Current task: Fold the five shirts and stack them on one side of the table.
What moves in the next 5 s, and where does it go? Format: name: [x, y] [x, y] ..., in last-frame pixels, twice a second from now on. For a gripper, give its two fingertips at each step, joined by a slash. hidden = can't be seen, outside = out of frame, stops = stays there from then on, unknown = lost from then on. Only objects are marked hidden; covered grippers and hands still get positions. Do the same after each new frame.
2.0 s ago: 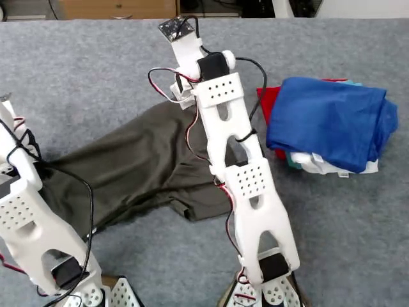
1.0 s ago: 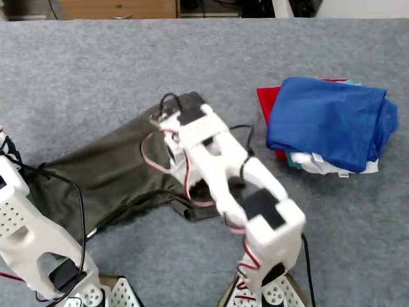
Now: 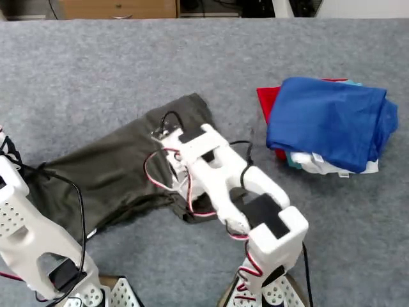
dark olive shirt: [135, 168] [135, 170] [135, 170] [135, 170] [133, 169] [128, 168] [123, 166] stops
right gripper: [196, 201]/[201, 198] [196, 210]/[201, 207] [200, 219]/[207, 207] [204, 218]/[210, 208] [205, 208]/[207, 204] [193, 182]/[195, 177] [181, 155]/[183, 151] [174, 150]/[177, 146] [167, 145]/[170, 141] [154, 151]/[158, 144] [150, 141]/[156, 133]

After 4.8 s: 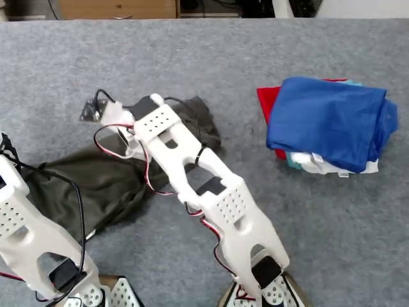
left gripper: [27, 175]/[22, 179] [24, 175]/[20, 179] [24, 176]/[19, 180] [16, 174]/[11, 179] [45, 168]/[38, 172] [45, 174]/[40, 178] [28, 179]/[24, 183] [38, 186]/[32, 190] [48, 193]/[41, 197] [45, 197]/[36, 203] [26, 198]/[19, 207]
right gripper: [143, 158]/[149, 149] [161, 116]/[167, 110] [186, 114]/[191, 109] [195, 104]/[200, 100] [197, 101]/[203, 97] [203, 115]/[208, 112] [215, 123]/[220, 120] [212, 129]/[217, 126] [208, 136]/[214, 132] [209, 132]/[215, 128] [212, 123]/[217, 120]

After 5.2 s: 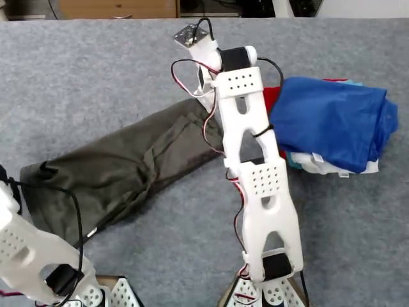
dark olive shirt: [120, 166] [120, 166] [120, 166] [120, 166] [109, 165] [100, 164] [110, 163] [131, 161] [140, 158] [144, 156] [144, 155]
left gripper: [17, 199]/[11, 209] [38, 209]/[25, 211] [49, 211]/[39, 212] [47, 211]/[43, 213] [25, 204]/[22, 207] [12, 188]/[8, 191] [41, 160]/[37, 163] [112, 145]/[109, 145] [155, 137]/[151, 136] [178, 135]/[169, 133] [165, 114]/[150, 115]
right gripper: [212, 120]/[218, 117] [213, 118]/[219, 115] [213, 117]/[219, 114] [212, 114]/[218, 110] [212, 111]/[217, 107] [211, 100]/[217, 96] [218, 69]/[225, 65] [254, 51]/[262, 47] [261, 49]/[270, 45] [258, 49]/[267, 45] [256, 49]/[265, 45]

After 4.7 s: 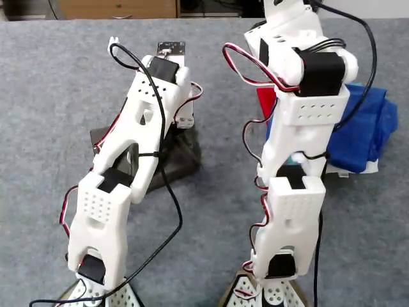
left gripper: [185, 136]/[173, 133] [152, 100]/[135, 104] [30, 133]/[22, 138] outside outside outside outside outside outside outside outside
right gripper: [256, 49]/[265, 45] [256, 49]/[265, 45] [185, 75]/[192, 70] [159, 106]/[165, 101] [147, 133]/[152, 128] [144, 135]/[150, 131] [141, 140]/[147, 135] [140, 151]/[145, 147] [161, 152]/[165, 148] [181, 153]/[186, 148] [180, 153]/[185, 148]

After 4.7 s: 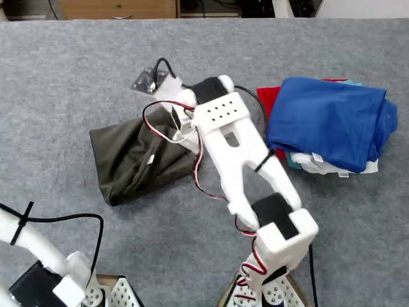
dark olive shirt: [144, 154] [144, 154] [144, 154] [144, 154] [144, 154] [145, 154] [153, 156] [168, 162] [168, 162] [168, 162] [163, 162]
left gripper: outside outside outside outside outside [9, 186]/[2, 192] [14, 194]/[6, 200] [23, 189]/[13, 194] [52, 173]/[41, 178] [105, 155]/[97, 156] [126, 142]/[120, 142]
right gripper: [189, 153]/[194, 148] [173, 153]/[178, 148] [158, 152]/[162, 148] [155, 147]/[160, 143] [152, 142]/[157, 138] [157, 145]/[162, 141] [181, 160]/[185, 157] [209, 167]/[214, 163] [207, 157]/[212, 153] [217, 137]/[223, 133] [223, 124]/[229, 121]

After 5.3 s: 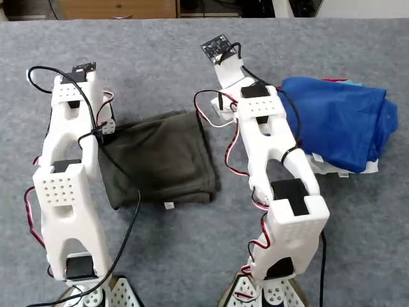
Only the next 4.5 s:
dark olive shirt: [157, 161] [153, 160] [153, 160] [153, 160] [153, 160] [153, 160] [153, 159] [153, 159] [152, 152] [152, 153]
left gripper: [109, 140]/[104, 141] [95, 132]/[89, 134] [89, 132]/[84, 134] [85, 134]/[79, 136] [84, 135]/[79, 137] [84, 135]/[79, 137] [84, 135]/[79, 137] [84, 135]/[79, 137] [85, 138]/[79, 140] [89, 140]/[83, 142]
right gripper: [223, 124]/[229, 121] [213, 125]/[218, 122] [191, 123]/[197, 120] [183, 122]/[191, 117] [184, 124]/[194, 119] [184, 133]/[191, 129] [183, 129]/[187, 126] [182, 127]/[187, 124] [174, 111]/[179, 108] [178, 120]/[183, 117]

